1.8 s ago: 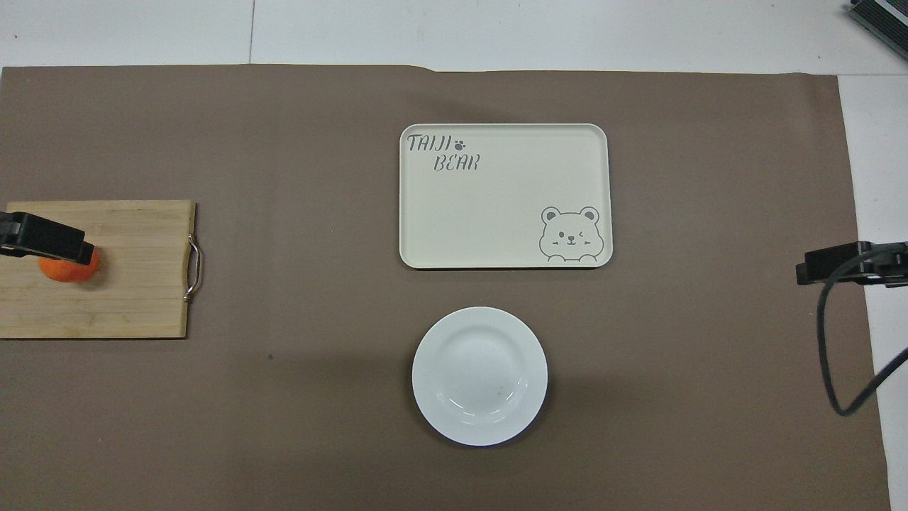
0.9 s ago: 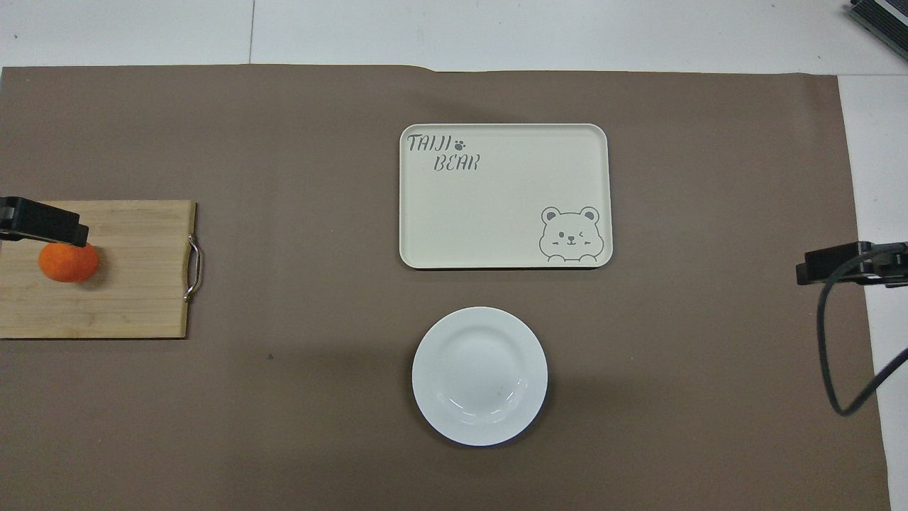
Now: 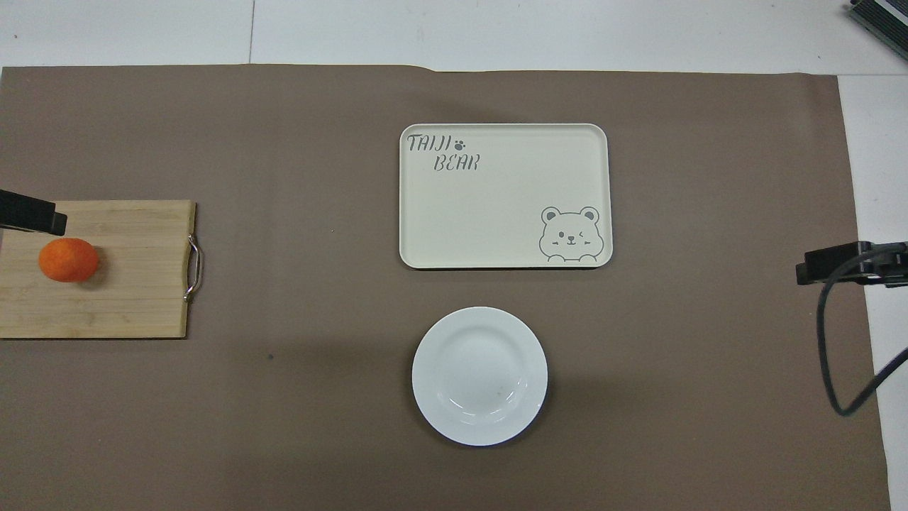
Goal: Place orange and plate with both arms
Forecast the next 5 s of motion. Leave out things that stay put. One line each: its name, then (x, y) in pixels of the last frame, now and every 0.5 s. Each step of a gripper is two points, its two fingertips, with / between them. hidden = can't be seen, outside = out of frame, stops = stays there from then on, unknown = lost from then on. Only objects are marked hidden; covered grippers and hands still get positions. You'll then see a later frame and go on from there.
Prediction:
orange: (68, 260) (68, 260) (68, 260) (68, 260) (68, 260) (68, 260) (68, 260) (67, 256) (66, 244) (149, 222) (259, 209)
robot's left gripper: (50, 222)/outside (18, 219)/outside (6, 216)/outside (6, 222)/outside (7, 228)/outside (66, 241)/(14, 234) (85, 252)/(35, 246) (80, 252)/(43, 247) (80, 225)/(42, 217) (181, 200)/(144, 185) (304, 215)/(269, 198)

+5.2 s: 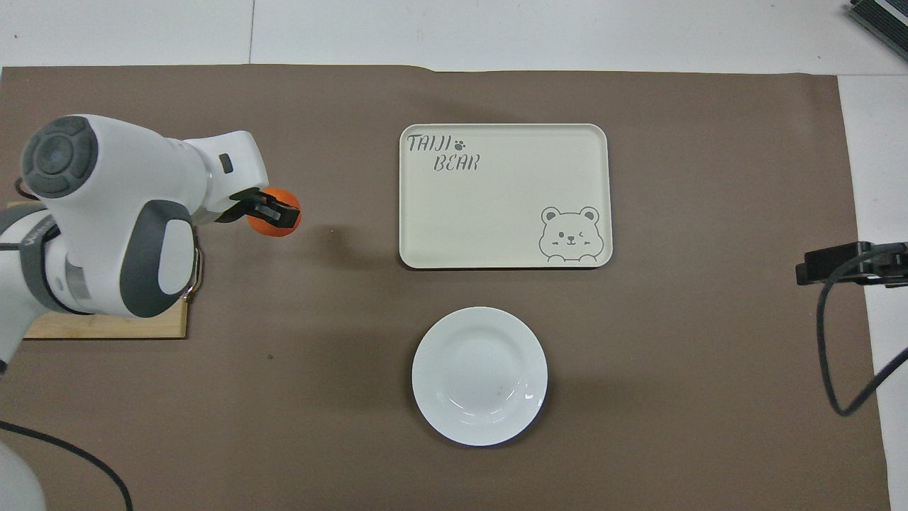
orange: (274, 212) (435, 328) hidden hidden hidden (485, 405) stops
robot's left gripper: (354, 238)/(319, 220) (456, 327)/(421, 308) (494, 394)/(459, 373) (506, 406)/(472, 386) (514, 405)/(467, 378) (512, 363)/(461, 338) (432, 297)/(375, 274) (295, 235)/(233, 214) (169, 218)/(97, 195) (99, 220)/(17, 198) (72, 218)/outside

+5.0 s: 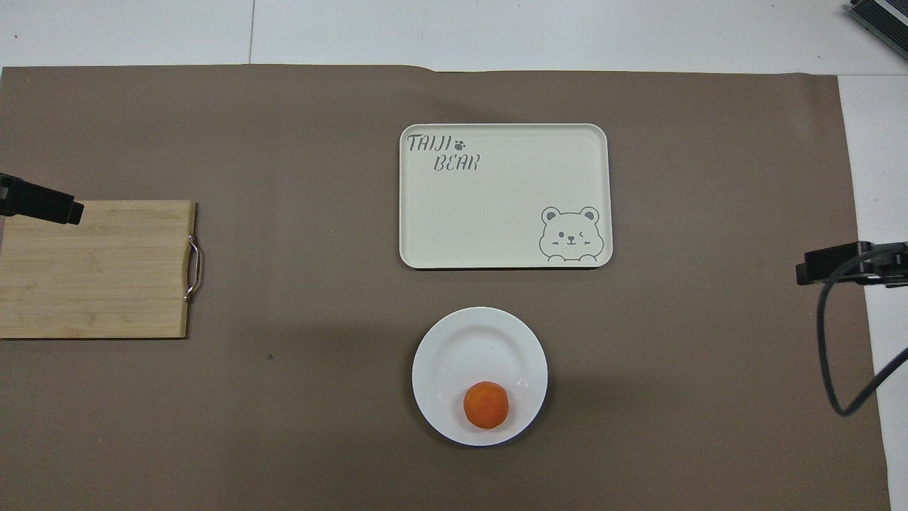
robot's left gripper: (71, 217)/outside (79, 228)/outside (84, 226)/(3, 208) (86, 225)/(5, 208) (89, 223)/(7, 208) (89, 224)/(7, 208) (73, 223)/outside stops
robot's right gripper: (885, 278)/(804, 275) (885, 278)/(804, 275) (885, 278)/(804, 275) (885, 278)/(804, 275) (885, 278)/(804, 275) (885, 278)/(804, 275) (885, 278)/(804, 275) (885, 279)/(803, 276) (838, 289)/(775, 287) (710, 326)/(675, 326) (597, 355)/(567, 357)

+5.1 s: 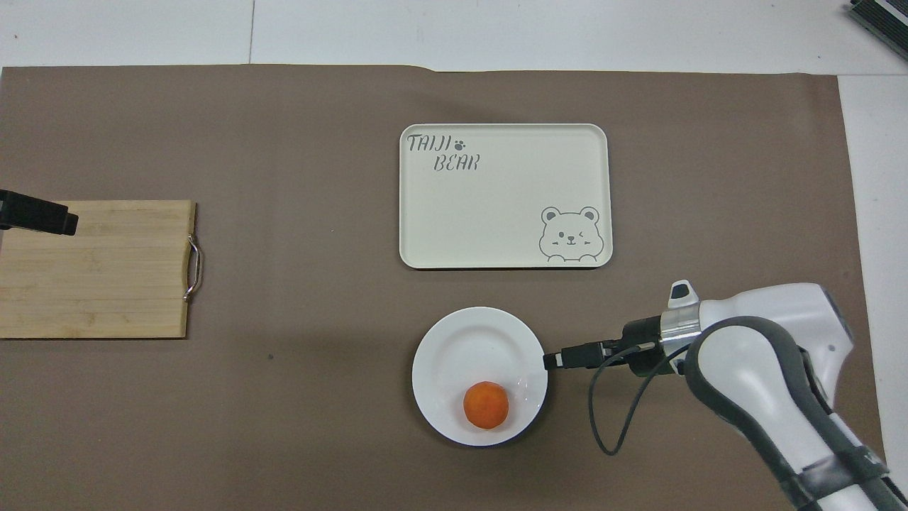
orange: (485, 405) (485, 405) (482, 404) (471, 402) (454, 391) (462, 344) (470, 217) (477, 204) (483, 207) stops
white round plate: (480, 376) (480, 376) (477, 376) (471, 375) (465, 363) (472, 318) (484, 196) (493, 184) (498, 187) stops
robot's right gripper: (578, 358)/(548, 361) (555, 361)/(531, 362) (536, 372)/(520, 372) (526, 373)/(525, 373) (521, 359)/(521, 358) (537, 258)/(536, 257) (536, 215)/(535, 214) (538, 209)/(538, 208) (547, 208)/(544, 203) (572, 213)/(552, 194) (624, 198)/(599, 181)

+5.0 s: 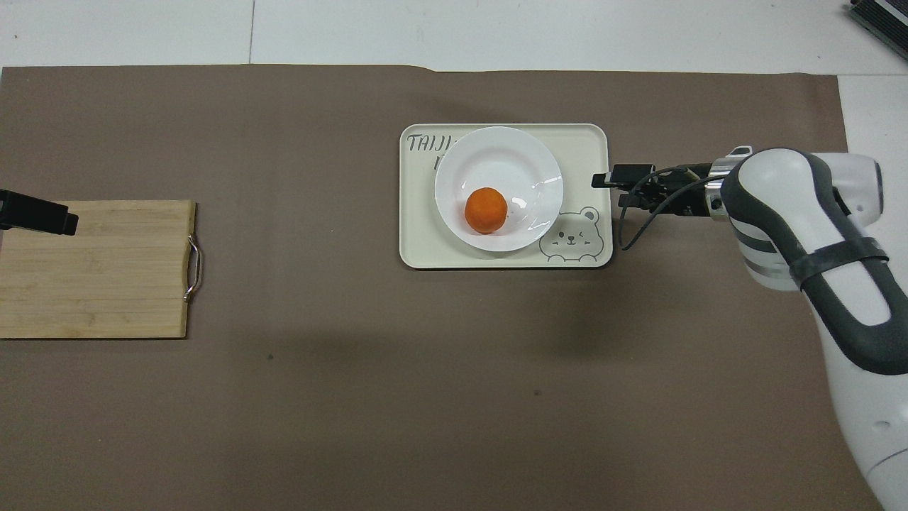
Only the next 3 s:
robot's right gripper: (619, 200)/(595, 182) (705, 195)/(662, 188) (777, 208)/(714, 214) (810, 213)/(739, 224) (816, 222)/(744, 231) (816, 231)/(744, 236) (817, 232)/(745, 237)

